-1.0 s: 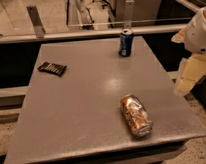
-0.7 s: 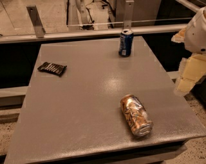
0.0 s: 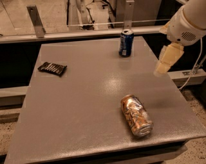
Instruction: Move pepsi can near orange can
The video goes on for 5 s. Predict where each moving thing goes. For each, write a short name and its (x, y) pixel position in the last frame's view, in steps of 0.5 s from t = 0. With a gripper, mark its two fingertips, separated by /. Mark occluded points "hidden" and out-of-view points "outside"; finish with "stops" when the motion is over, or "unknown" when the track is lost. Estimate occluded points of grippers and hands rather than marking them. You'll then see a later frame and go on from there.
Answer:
blue pepsi can: (126, 43) (126, 43) (126, 43) (126, 43) (126, 43) (126, 42) (125, 40) (128, 38) (132, 40) (127, 51) (122, 62)
robot gripper: (157, 74)/(161, 31) (148, 63)/(155, 29) (138, 51)/(149, 26) (133, 47)/(141, 28) (127, 46)/(133, 29) (123, 44)/(128, 31) (121, 41)/(127, 32) (124, 39)/(130, 30) (129, 42)/(134, 31) (125, 55)/(130, 38) (120, 68)/(125, 48)

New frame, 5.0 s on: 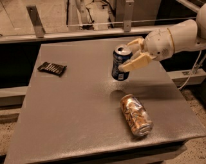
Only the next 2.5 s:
blue pepsi can: (122, 62) (119, 71) (119, 77) (121, 80) stops
robot gripper: (120, 68)/(125, 48) (118, 77)/(122, 55) (118, 84)/(122, 61) (123, 90)/(121, 61) (135, 94)/(126, 56) (144, 94)/(133, 53)

